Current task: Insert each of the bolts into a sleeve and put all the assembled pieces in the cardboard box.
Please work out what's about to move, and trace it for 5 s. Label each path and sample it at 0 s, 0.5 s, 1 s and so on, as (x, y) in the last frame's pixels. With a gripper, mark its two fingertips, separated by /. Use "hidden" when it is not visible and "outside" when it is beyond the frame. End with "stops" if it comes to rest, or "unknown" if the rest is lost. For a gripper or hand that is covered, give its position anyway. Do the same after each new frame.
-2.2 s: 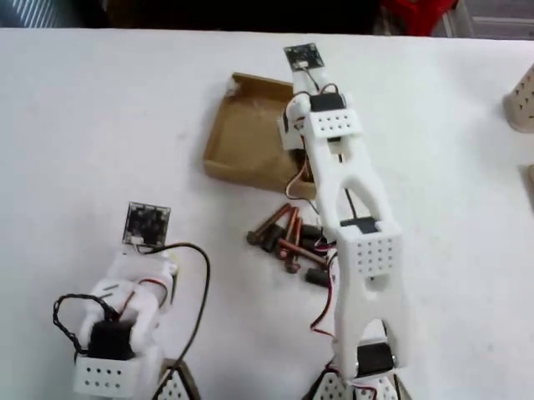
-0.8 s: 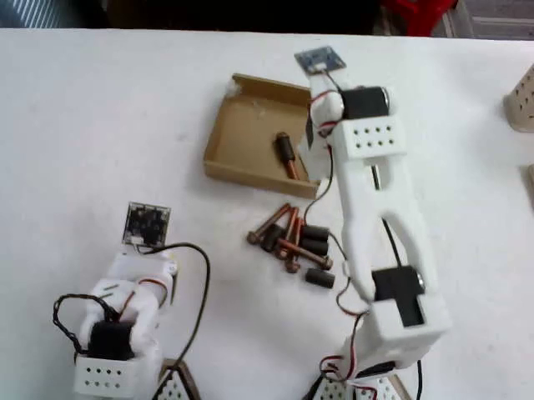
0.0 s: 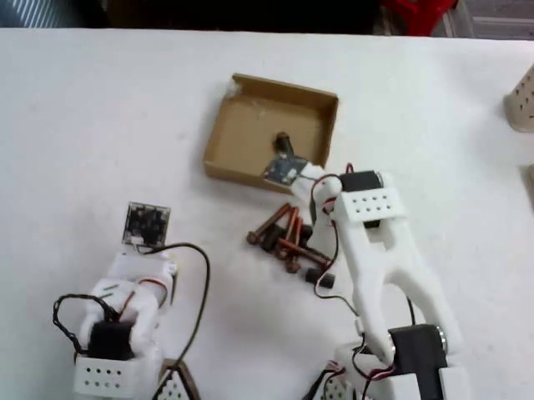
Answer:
black sleeve: (315, 233) (314, 234) (313, 235) (313, 236) (313, 243) hidden hidden hidden hidden hidden hidden
left gripper: (154, 267)/(170, 263) (154, 267)/(170, 263) (154, 267)/(170, 263) (154, 267)/(170, 263) (153, 266)/(170, 263) (149, 259)/(165, 255) (147, 236)/(164, 231) (203, 231)/(223, 233) (245, 235)/(266, 241) (257, 241)/(278, 252) (251, 237)/(273, 248)
right gripper: (317, 245)/(327, 225) (315, 245)/(323, 226) (312, 244)/(320, 227) (310, 244)/(316, 228) (315, 252)/(326, 239) (345, 256)/(359, 250) (357, 261)/(372, 258) (368, 265)/(383, 262) (376, 267)/(391, 265) stops

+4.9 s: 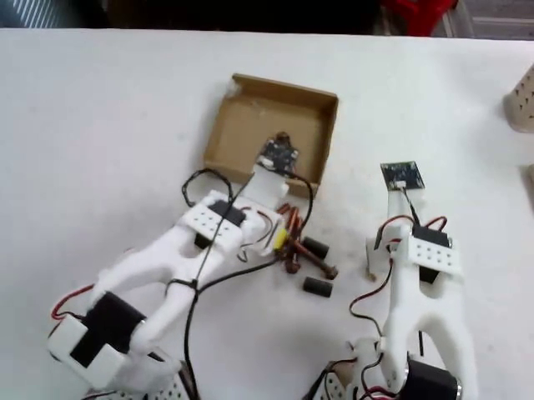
copper bolt: (269, 224) (267, 223) (266, 223) (264, 224) (255, 225) (234, 227) (221, 235) stops
left gripper: (252, 238)/(275, 249) (248, 233)/(264, 244) (247, 233)/(261, 244) (247, 234)/(257, 245) (237, 232)/(243, 243) (214, 225)/(214, 237) (199, 221)/(195, 233) (198, 210)/(201, 221) (203, 216)/(217, 226) (208, 237)/(225, 246) (212, 233)/(230, 238)

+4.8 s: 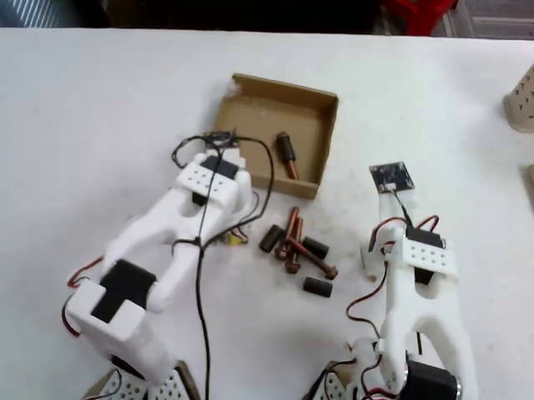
copper bolt: (218, 238) (220, 231) (222, 224) (220, 230) (217, 237) (217, 238) hidden hidden hidden (216, 237) (204, 236)
left gripper: (213, 235)/(230, 242) (212, 229)/(230, 232) (211, 223)/(230, 222) (208, 223)/(224, 222) (197, 225)/(211, 226) (185, 224)/(200, 226) (214, 233)/(249, 233) (219, 241)/(268, 235) (212, 238)/(249, 232) (206, 235)/(230, 229) (194, 231)/(213, 227)

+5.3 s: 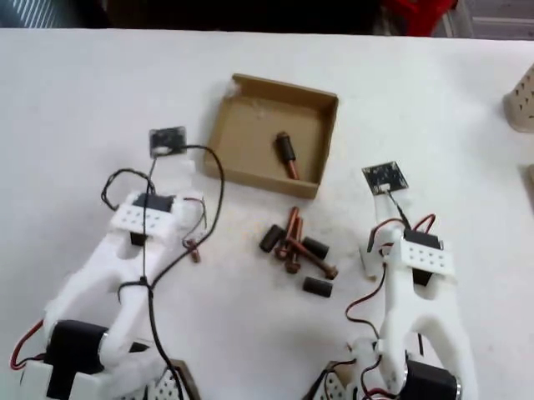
copper bolt: (187, 235) (188, 235) (188, 235) (188, 235) (188, 235) (189, 233) (189, 233) (189, 232) (183, 226) (169, 214) (169, 214)
left gripper: (178, 226)/(194, 225) (174, 221)/(194, 226) (172, 221)/(190, 221) (176, 225)/(193, 222) (174, 221)/(190, 218) (172, 217)/(188, 214) (172, 216)/(187, 213) (174, 215)/(187, 211) (169, 210)/(182, 207) (153, 199)/(165, 194) (153, 199)/(165, 194)
right gripper: (370, 271)/(385, 267) (370, 271)/(385, 267) (370, 271)/(385, 267) (370, 271)/(385, 267) (370, 271)/(385, 267) (370, 271)/(385, 267) (370, 271)/(385, 267) (370, 271)/(385, 267) (355, 263)/(370, 259) (316, 245)/(331, 241) (285, 170)/(304, 163)

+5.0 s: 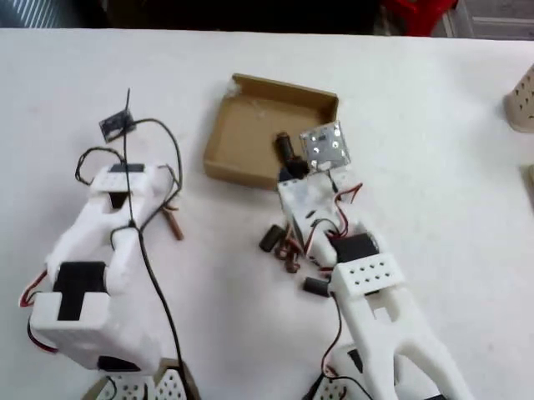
black sleeve: (296, 168) (274, 163) (252, 157) (254, 203) (243, 216) (236, 227) (235, 228) (235, 228) (235, 228) (235, 228) hidden
copper bolt: (169, 214) (169, 214) (169, 214) (167, 212) (167, 212) (148, 213) (142, 194) (158, 158) (187, 153) (214, 186) (229, 200)
left gripper: (153, 199)/(165, 194) (153, 199)/(165, 194) (153, 199)/(165, 194) (152, 198)/(164, 193) (152, 198)/(164, 193) (136, 196)/(149, 193) (128, 173)/(143, 170) (149, 147)/(165, 144) (179, 142)/(199, 142) (206, 176)/(225, 175) (221, 189)/(239, 189)
right gripper: (285, 170)/(304, 163) (263, 163)/(282, 156) (241, 157)/(260, 149) (243, 203)/(262, 194) (232, 217)/(250, 207) (225, 227)/(244, 217) stops

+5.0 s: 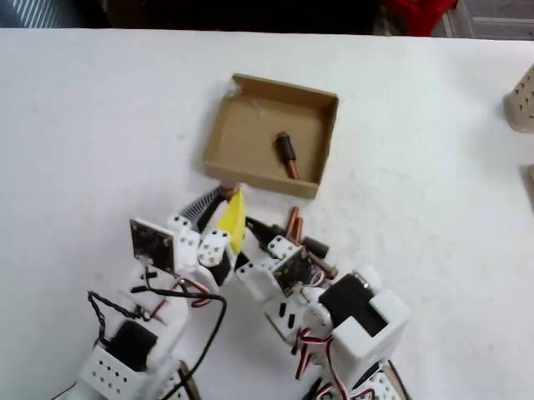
black sleeve: hidden hidden (235, 228) (235, 228) (235, 228) hidden hidden hidden hidden hidden (214, 200)
copper bolt: (229, 200) (220, 192) (205, 179) (199, 170) (196, 160) (200, 165) (204, 170) (207, 173) (206, 173) (210, 183) (215, 194)
left gripper: (221, 189)/(239, 189) (212, 181)/(231, 181) (197, 168)/(217, 167) (191, 159)/(211, 158) (187, 148)/(205, 148) (191, 153)/(209, 153) (195, 158)/(214, 159) (198, 162)/(216, 163) (197, 162)/(215, 163) (201, 172)/(220, 173) (208, 184)/(226, 186)
right gripper: (224, 228)/(243, 218) (224, 228)/(243, 218) (224, 228)/(243, 218) (224, 228)/(243, 218) (223, 227)/(241, 217) (216, 218)/(234, 208) (210, 209)/(228, 200) (204, 201)/(222, 193) stops

